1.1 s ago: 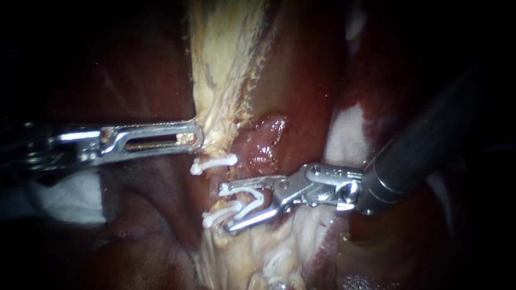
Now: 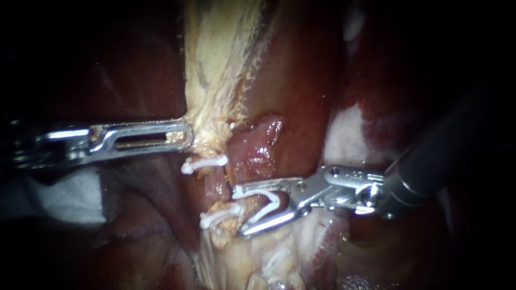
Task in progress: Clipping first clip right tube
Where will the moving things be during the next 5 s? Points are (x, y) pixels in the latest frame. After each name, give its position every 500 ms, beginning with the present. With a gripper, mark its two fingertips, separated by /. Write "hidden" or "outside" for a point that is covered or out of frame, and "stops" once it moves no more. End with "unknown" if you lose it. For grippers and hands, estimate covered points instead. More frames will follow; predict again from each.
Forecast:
white surgical clip: (259, 206) (277, 189) (266, 189) (256, 190) (248, 190) (251, 188) (254, 187) (240, 199) (236, 216) (231, 218) (224, 219)
left gripper: (193, 135)/(191, 130) (188, 136)/(185, 132) (188, 139)/(185, 135) (187, 142)/(185, 137) stops
right gripper: (234, 191)/(242, 232) (251, 174)/(260, 218) (241, 175)/(249, 218) (231, 176)/(239, 218) (223, 177)/(231, 217) (227, 175)/(234, 215) (231, 174)/(237, 213) (215, 184)/(223, 225) (210, 203)/(221, 245) (205, 206)/(216, 246) (199, 211)/(207, 240)

